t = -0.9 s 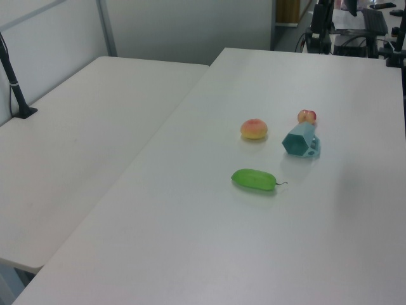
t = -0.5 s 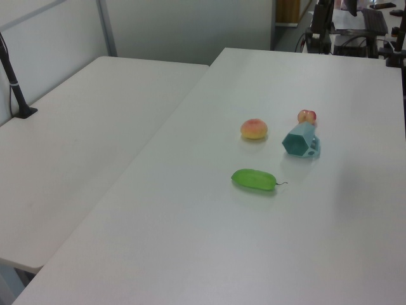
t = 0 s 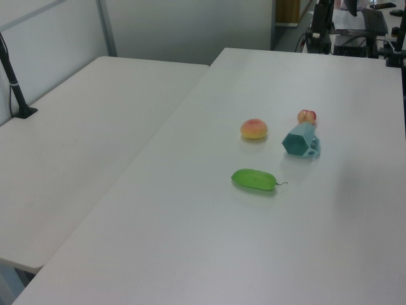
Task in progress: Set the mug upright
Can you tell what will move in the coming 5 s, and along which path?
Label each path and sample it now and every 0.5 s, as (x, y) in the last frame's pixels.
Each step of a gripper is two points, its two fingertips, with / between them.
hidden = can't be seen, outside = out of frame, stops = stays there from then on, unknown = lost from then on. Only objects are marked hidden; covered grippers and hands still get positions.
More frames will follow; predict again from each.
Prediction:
teal hexagonal mug: (301, 140) (301, 140) (301, 140) (301, 140) (301, 140) (301, 140) (302, 140) (302, 135) (303, 129) (299, 110) (290, 89)
robot gripper: (315, 38)/(327, 30) (315, 41)/(327, 33) (303, 65)/(319, 50) (282, 103)/(299, 82) (281, 130)/(297, 108) (285, 142)/(300, 120) (292, 141)/(299, 128) (296, 135)/(300, 127) (298, 125)/(301, 119) (295, 100)/(297, 95) (285, 77)/(288, 74)

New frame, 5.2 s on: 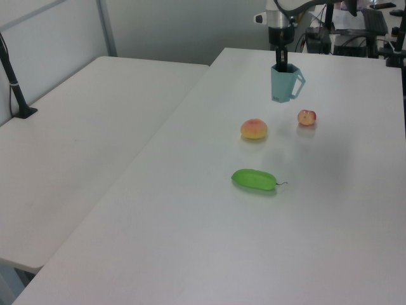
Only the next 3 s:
teal hexagonal mug: (286, 83) (282, 91) (279, 100) (277, 102) stops
robot gripper: (281, 71)/(283, 68) (278, 81)/(280, 77) (274, 89)/(273, 86) (270, 92)/(265, 88) (274, 53)/(282, 45) (295, 26)/(306, 20) (303, 24)/(317, 18)

